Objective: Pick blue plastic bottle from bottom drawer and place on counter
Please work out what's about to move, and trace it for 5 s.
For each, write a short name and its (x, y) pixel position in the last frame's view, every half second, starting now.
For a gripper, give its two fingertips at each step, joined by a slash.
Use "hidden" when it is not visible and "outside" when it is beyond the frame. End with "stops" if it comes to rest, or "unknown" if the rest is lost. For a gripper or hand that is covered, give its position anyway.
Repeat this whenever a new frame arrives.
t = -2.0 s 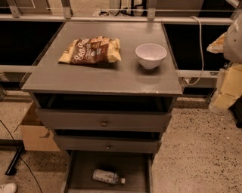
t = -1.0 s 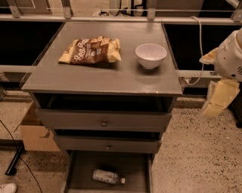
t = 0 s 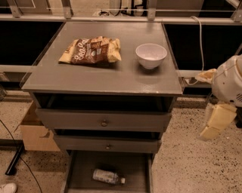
robot gripper: (195, 77)/(201, 138) (185, 97)/(191, 162) (179, 105)/(185, 172) (164, 122)/(171, 190) (160, 125)/(165, 191) (154, 130)/(157, 191) (149, 134)/(150, 191) (141, 141)/(144, 191) (136, 145)/(138, 191) (132, 148)/(134, 191) (129, 150)/(129, 191)

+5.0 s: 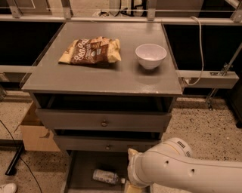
robot gripper: (129, 150)/(129, 191) (124, 153)/(123, 191) (121, 156)/(119, 191) (120, 157)/(117, 191) (118, 159)/(115, 191) (116, 157)/(113, 191) (115, 156)/(111, 191) (113, 157)/(110, 191) (113, 159)/(110, 191) (114, 161)/(111, 191) (116, 162)/(112, 191)

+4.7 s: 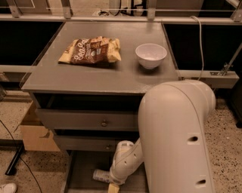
robot gripper: (115, 162)/(111, 191) (116, 162)/(112, 191) (118, 162)/(113, 191) (119, 163)/(114, 191) (118, 163)/(113, 191) (117, 162)/(111, 191) (114, 159)/(109, 190) (116, 160)/(110, 190) (117, 163)/(112, 191) (117, 165)/(111, 191) (116, 167)/(110, 191)

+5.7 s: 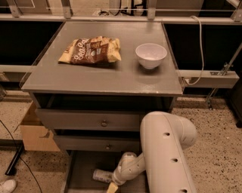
robot gripper: (114, 168)/(108, 191) (113, 168)/(107, 191) (110, 167)/(103, 191) (111, 167)/(104, 191) (111, 169)/(104, 191) (110, 173)/(105, 190) (110, 177)/(105, 189) (109, 179)/(105, 190) (109, 178)/(105, 190) (111, 177)/(106, 188) (114, 174)/(110, 186)

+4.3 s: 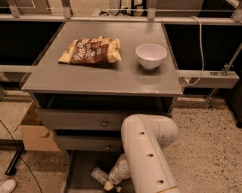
blue-labelled plastic bottle: (105, 179) (108, 177) (111, 174) (114, 174) (116, 175) (123, 175) (126, 175) (130, 174) (135, 173) (140, 171) (141, 170)
robot gripper: (110, 178)/(105, 189) (113, 175)/(109, 187) (116, 172)/(112, 184) (119, 173)/(114, 185) (121, 173)/(116, 185) (128, 173)/(121, 186) (132, 172)/(124, 186) (136, 171)/(128, 186) (142, 170)/(133, 185) (147, 169)/(138, 185) (148, 168)/(139, 185)

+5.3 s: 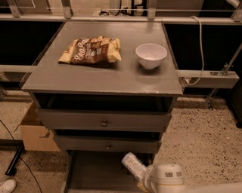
blue-labelled plastic bottle: (140, 170) (142, 167) (143, 164) (142, 159) (141, 153) (142, 148) (146, 139) (148, 129) (149, 126) (152, 118) (154, 103)
robot gripper: (147, 168)/(138, 185) (151, 165)/(142, 182) (152, 162)/(143, 181) (152, 156)/(142, 175) (151, 149)/(142, 170) (152, 144)/(143, 165) (157, 134)/(147, 156) (159, 124)/(150, 147) (160, 121)/(150, 144) (164, 112)/(154, 136) (166, 96)/(156, 120)

